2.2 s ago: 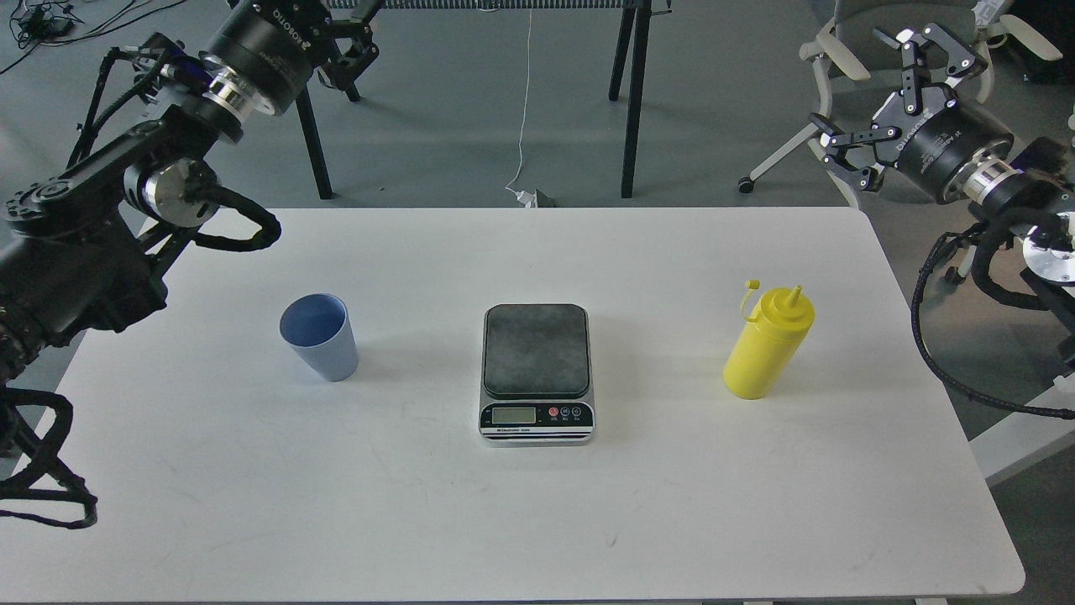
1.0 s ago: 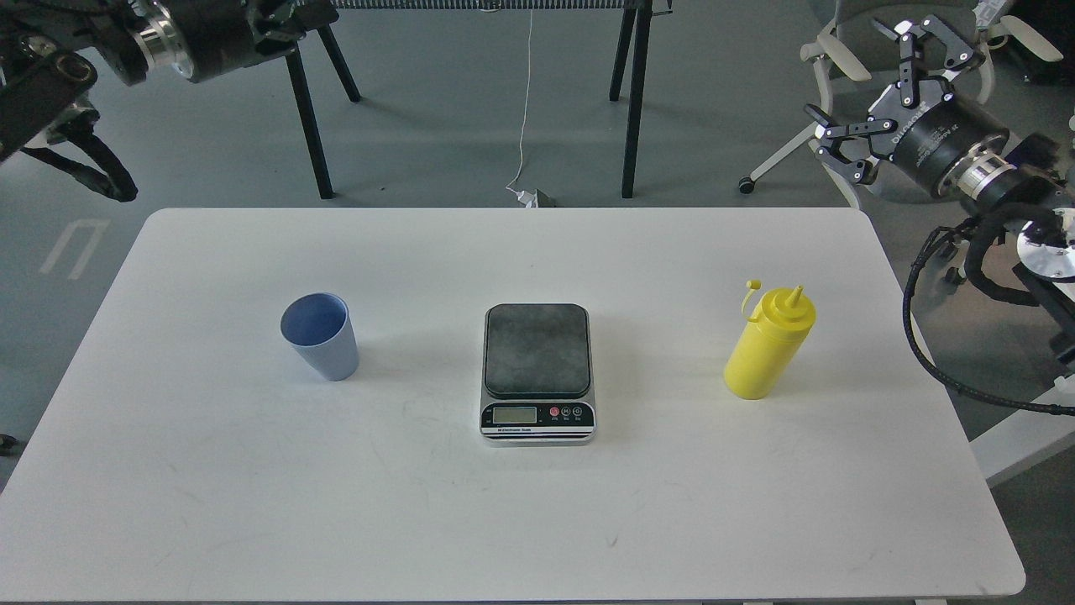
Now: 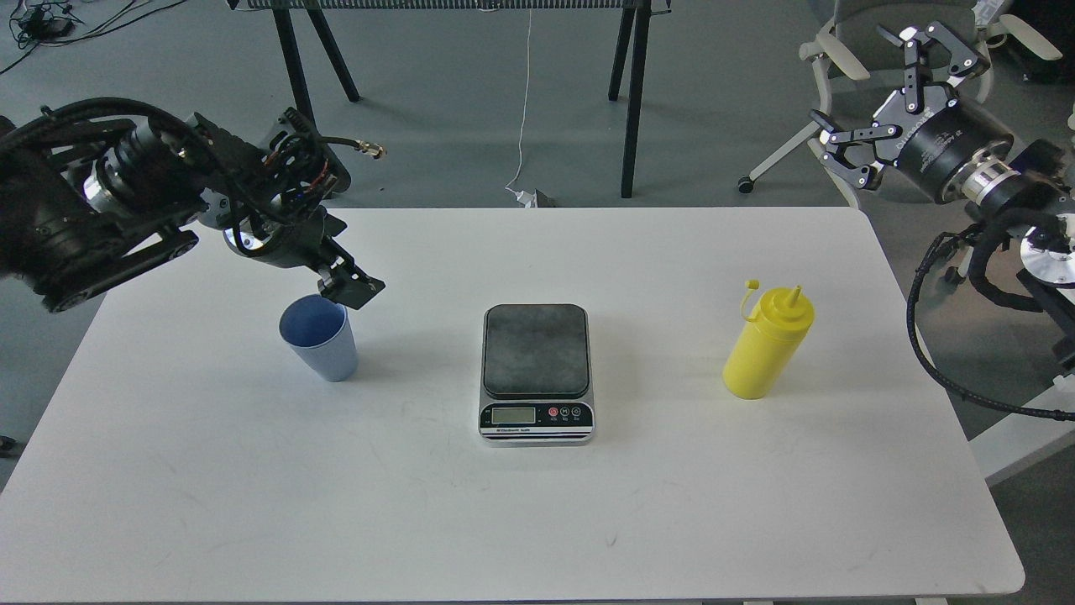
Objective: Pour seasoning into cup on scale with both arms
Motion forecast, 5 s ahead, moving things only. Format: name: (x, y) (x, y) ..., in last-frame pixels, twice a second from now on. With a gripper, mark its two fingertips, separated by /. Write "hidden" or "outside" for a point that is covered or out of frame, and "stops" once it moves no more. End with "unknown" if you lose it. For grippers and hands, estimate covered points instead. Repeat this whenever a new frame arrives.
blue plastic cup: (319, 336) (319, 336) (319, 336) (319, 336) (319, 336) (320, 333) (328, 324) (355, 304) (404, 284) (474, 295) (527, 309)
robot's left gripper: (373, 296)/(340, 240) (314, 311)/(282, 254) (321, 324)/(289, 268) (310, 332)/(282, 287) (324, 330)/(299, 292) (309, 314)/(303, 305) (315, 310)/(313, 307) (335, 275)/(333, 272) (414, 259)/(412, 256) (504, 277)/(503, 273) (522, 296)/(520, 293)
robot's right gripper: (881, 29)/(819, 107) (883, 32)/(820, 109) (889, 37)/(826, 114) (889, 39)/(826, 115) (892, 47)/(829, 122) (893, 48)/(829, 123) (894, 52)/(832, 127) (898, 49)/(834, 123) (902, 45)/(837, 119) stops

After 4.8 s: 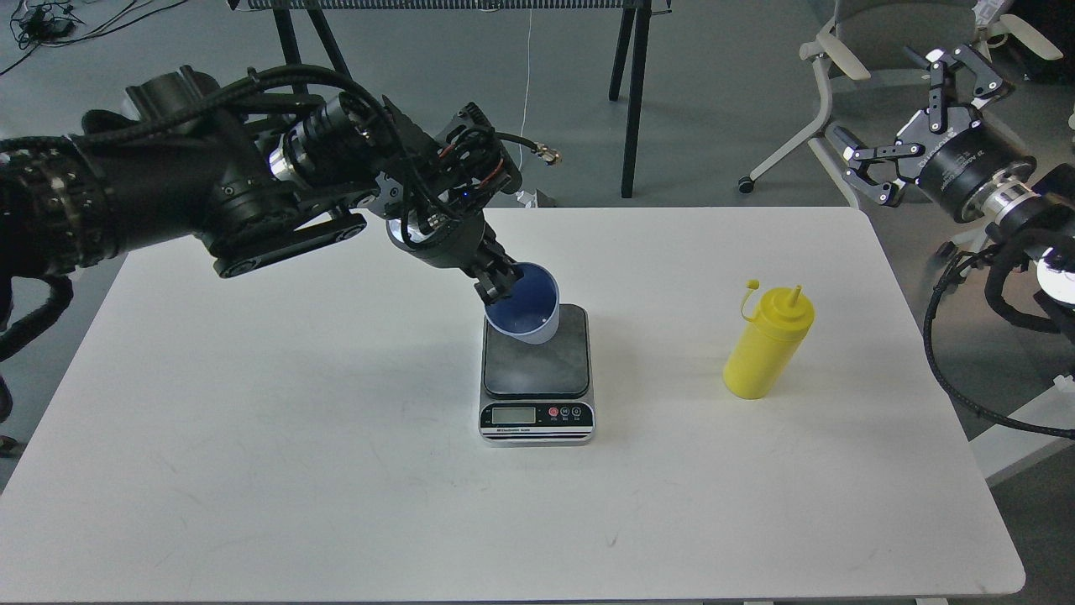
blue plastic cup: (522, 302) (537, 323) (532, 329) (546, 326) (543, 323) stops
robot's left gripper: (515, 282)/(514, 279) (531, 303)/(529, 298) (523, 312)/(518, 302) (546, 327)/(527, 292) (552, 310)/(525, 267) (566, 119)/(508, 94) outside outside outside/(200, 15) outside/(204, 21) outside/(202, 38)
robot's right gripper: (909, 48)/(844, 122) (915, 47)/(849, 121) (915, 47)/(850, 121) (916, 51)/(850, 124) (915, 51)/(849, 125) (915, 44)/(849, 119) (930, 32)/(861, 110) outside outside/(1006, 360) (960, 415)/(889, 431) (899, 349)/(831, 374)

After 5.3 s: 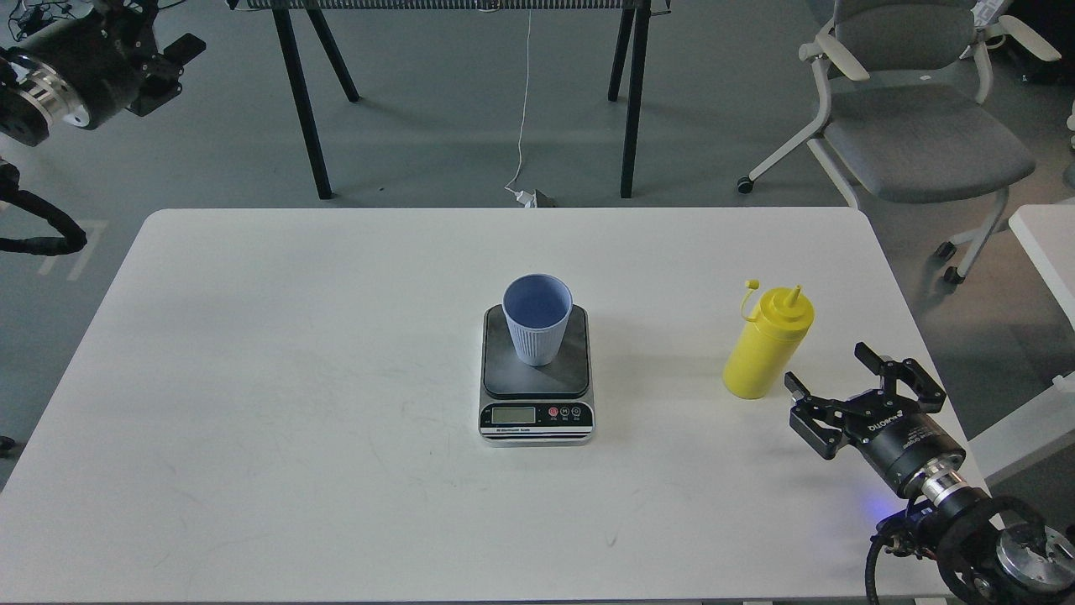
yellow squeeze bottle: (768, 341) (768, 341) (768, 341) (769, 340) (764, 341) (823, 146) (747, 38) (622, 65) (559, 115) (547, 140) (559, 143)
robot's left gripper: outside/(198, 38) outside/(189, 44) outside/(179, 54) outside/(177, 59) outside/(177, 63) outside/(178, 63) outside/(176, 50) outside/(176, 53) outside/(177, 62) stops
robot's right gripper: (863, 347)/(797, 373) (820, 345)/(758, 371) (801, 330)/(739, 357) (801, 308)/(742, 332) (750, 324)/(749, 325) (827, 128)/(825, 129) outside (583, 60)/(584, 61) (532, 130)/(534, 130) (535, 146)/(536, 146) (549, 149)/(550, 149)

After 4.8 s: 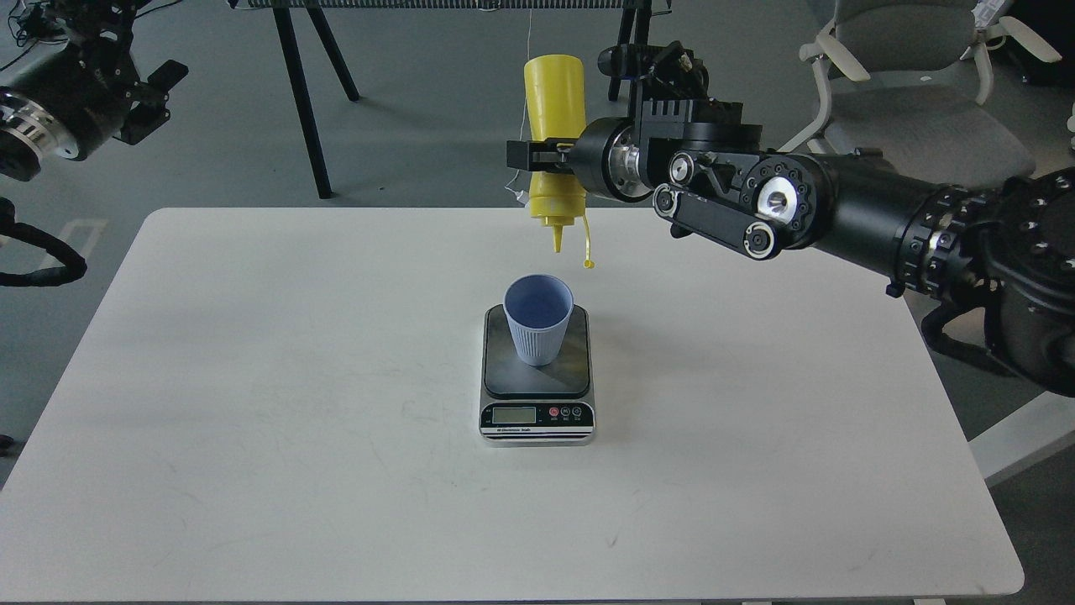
yellow squeeze bottle: (556, 143) (549, 132) (532, 116) (546, 59) hidden (899, 200) (804, 294) (784, 324) (781, 336) (778, 341) (774, 345)
robot's left gripper: outside/(180, 63) outside/(182, 62) outside/(181, 68) outside/(181, 70) (165, 2)/(185, 75) (195, 21)/(210, 91) (200, 27)/(213, 96) (207, 26)/(219, 96) stops
robot's right gripper: (541, 151)/(543, 151) (560, 161)/(561, 161) (532, 141)/(533, 142) outside outside (895, 169)/(894, 169) (787, 274)/(785, 274) (778, 299)/(775, 299) (777, 311)/(761, 315) (788, 312)/(745, 323) (798, 315)/(737, 332)

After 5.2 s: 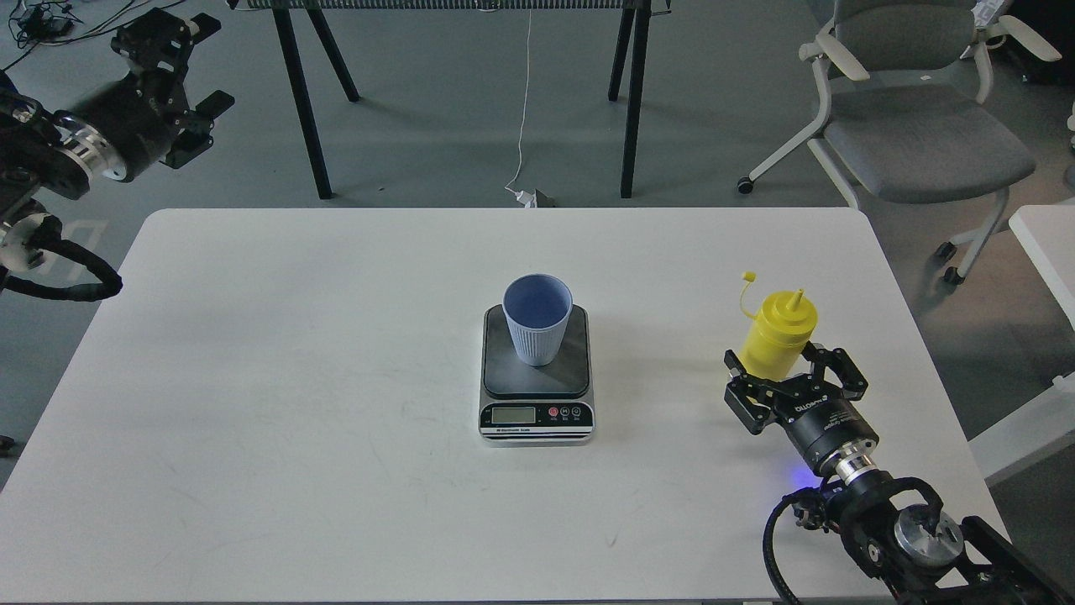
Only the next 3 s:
robot's left gripper: (215, 25)/(228, 94) (216, 28)/(228, 97) (214, 28)/(227, 97) (226, 25)/(239, 95) outside/(240, 59) outside outside/(367, 1)
robot's right gripper: (796, 331)/(735, 348) (808, 346)/(745, 367) (897, 372)/(827, 396) outside/(1003, 249) (967, 23)/(890, 96) (828, 2)/(768, 74) (820, 15)/(762, 85)

